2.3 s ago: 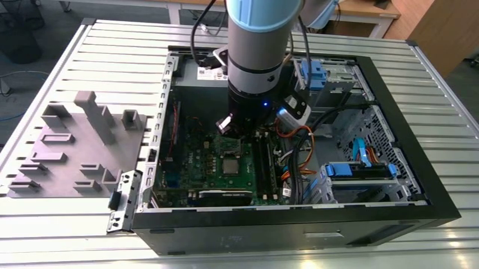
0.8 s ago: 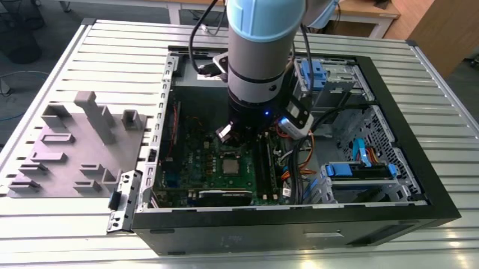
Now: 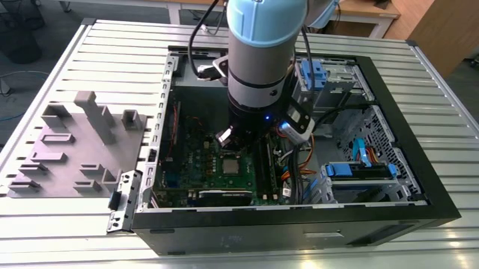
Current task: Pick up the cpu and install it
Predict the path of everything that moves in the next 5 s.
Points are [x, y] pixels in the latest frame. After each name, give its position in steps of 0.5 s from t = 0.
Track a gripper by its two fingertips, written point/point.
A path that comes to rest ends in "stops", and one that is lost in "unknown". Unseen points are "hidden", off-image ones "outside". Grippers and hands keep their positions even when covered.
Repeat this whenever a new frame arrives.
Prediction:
metal CPU socket load plate: [231, 149] [231, 150] [231, 150] [231, 151] [231, 152] [231, 152] [231, 152] [231, 153] [231, 153] [231, 160] [231, 167]

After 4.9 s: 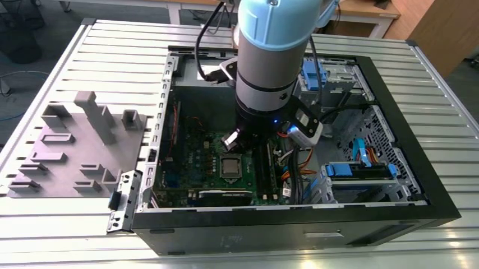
gripper: [255, 155]/[255, 155] [255, 154]/[254, 154] [255, 153]/[254, 153] [255, 152]/[254, 152] [255, 152]/[255, 152] [257, 151]/[256, 151] [257, 149]/[257, 150] [257, 148]/[257, 148] [257, 146]/[257, 147] stops

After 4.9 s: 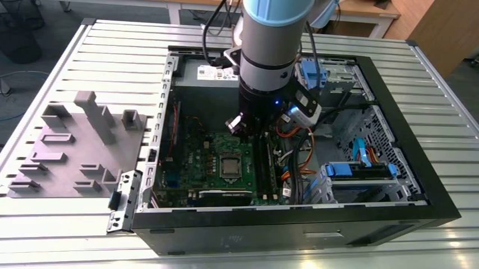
gripper: [257, 143]/[256, 143] [257, 143]/[256, 143] [257, 143]/[257, 143] [259, 143]/[259, 143] [260, 144]/[260, 145] [260, 148]/[260, 148] [260, 152]/[260, 152] [258, 154]/[258, 154] [255, 154]/[255, 154] stops

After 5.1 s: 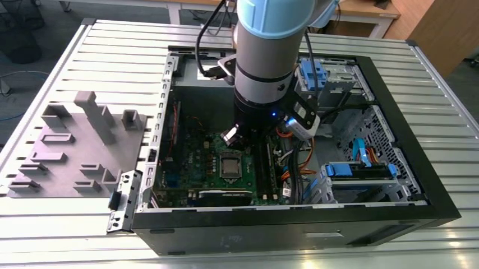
gripper: [253, 154]/[253, 154] [253, 154]/[253, 154] [253, 154]/[253, 154] [253, 154]/[253, 154] [249, 154]/[249, 154] [243, 155]/[243, 155] [238, 156]/[238, 156] stops

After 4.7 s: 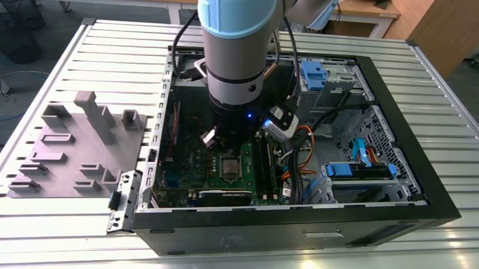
gripper: [238, 156]/[238, 156] [238, 151]/[238, 152] [239, 147]/[239, 147] [239, 146]/[239, 146] [240, 144]/[240, 144] [243, 142]/[243, 143] [245, 142]/[245, 142] [245, 140]/[245, 140] [246, 138]/[245, 138] [247, 136]/[247, 136] [250, 135]/[250, 135]

